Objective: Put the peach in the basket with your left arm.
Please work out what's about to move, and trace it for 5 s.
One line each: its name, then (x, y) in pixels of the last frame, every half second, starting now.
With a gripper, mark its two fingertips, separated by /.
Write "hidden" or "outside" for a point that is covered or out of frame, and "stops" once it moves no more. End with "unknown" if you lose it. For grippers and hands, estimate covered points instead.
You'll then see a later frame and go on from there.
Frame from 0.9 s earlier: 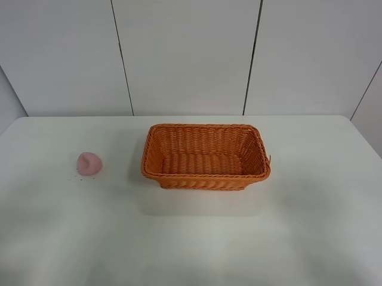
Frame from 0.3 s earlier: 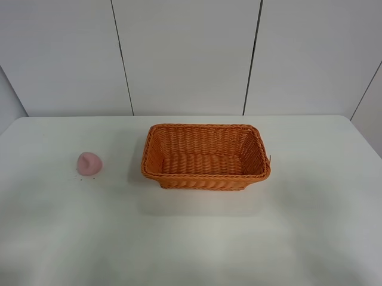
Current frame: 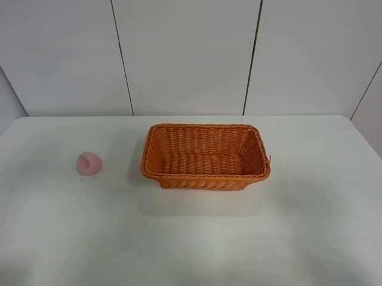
pink peach: (90, 164) (90, 164) (90, 164) (88, 158) (87, 152) (93, 116) (164, 123) (194, 147) (193, 158) stops
black robot gripper: outside (11, 124)/(58, 126) (63, 151)/(98, 151) (76, 153)/(95, 150) (89, 154)/(91, 148) (95, 118)/(98, 112) (166, 126)/(170, 119) (186, 145)/(204, 152) (176, 126)/(206, 136) (113, 116)/(144, 121) (67, 113)/(100, 113)

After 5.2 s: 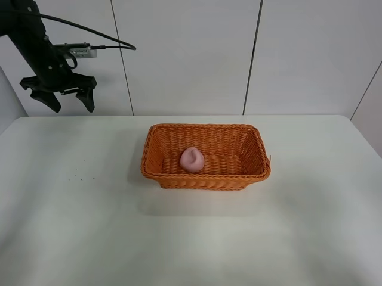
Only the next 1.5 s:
black robot gripper: (57, 112)/(91, 111) (20, 119)/(63, 119) outside outside

